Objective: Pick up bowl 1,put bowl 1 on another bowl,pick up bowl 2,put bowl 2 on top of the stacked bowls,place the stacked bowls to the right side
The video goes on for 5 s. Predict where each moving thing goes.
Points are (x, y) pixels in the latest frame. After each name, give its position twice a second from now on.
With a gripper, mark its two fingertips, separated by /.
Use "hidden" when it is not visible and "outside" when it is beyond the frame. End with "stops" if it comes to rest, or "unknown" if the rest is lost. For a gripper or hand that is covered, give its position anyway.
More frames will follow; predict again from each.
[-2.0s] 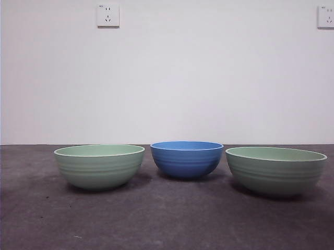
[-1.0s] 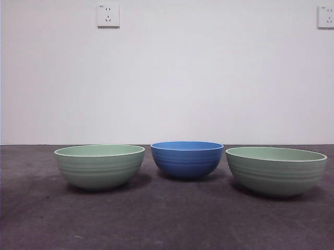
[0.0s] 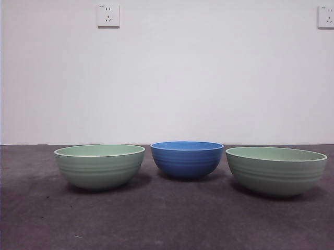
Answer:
green bowl: (276, 171) (276, 171) (276, 171) (276, 171) (276, 171) (275, 167) (268, 142) (227, 98) (198, 103) (189, 137) (188, 146)
right gripper: outside (331, 11)/(333, 21) (301, 98)/(333, 107) (291, 142)/(333, 151) (297, 159)/(330, 166) (313, 162)/(320, 163) (303, 137)/(310, 139) (258, 94)/(264, 95) (226, 99)/(231, 100) (217, 131)/(221, 132) (211, 135)/(223, 137)

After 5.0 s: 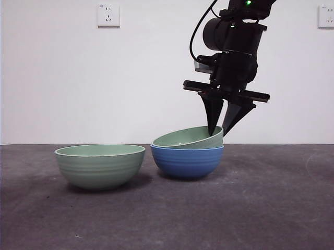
green bowl: (99, 167) (99, 167) (99, 167) (100, 165) (124, 126) (169, 92) (185, 135) (185, 140) stops
left gripper: outside (1, 42)/(31, 26) (36, 146)/(76, 135) (57, 161)/(81, 157) (91, 125)/(98, 124) (138, 94)/(143, 91) (150, 117)/(160, 114) (142, 79)/(164, 70) outside outside outside
right gripper: (211, 135)/(223, 137) (231, 61)/(244, 63) outside outside outside outside outside outside (213, 92)/(245, 96) (202, 135)/(230, 141) (205, 151)/(221, 157)

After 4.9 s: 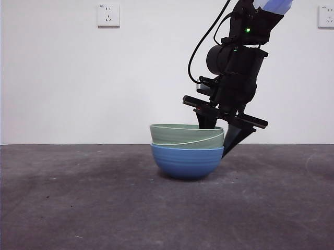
green bowl: (188, 146) (186, 145) (235, 127) (259, 136) (262, 146) (265, 147) stops
green bowl: (187, 142) (184, 140) (234, 121) (258, 131) (261, 140) (265, 141) stops
blue bowl: (187, 160) (186, 159) (235, 138) (260, 147) (262, 155) (265, 156) stops
right gripper: (205, 152)/(221, 158) (209, 146)/(221, 150) (257, 122)/(270, 126) (283, 133)/(294, 137) (287, 135)/(299, 139) (289, 105)/(311, 111) (291, 64)/(320, 72) outside outside outside outside

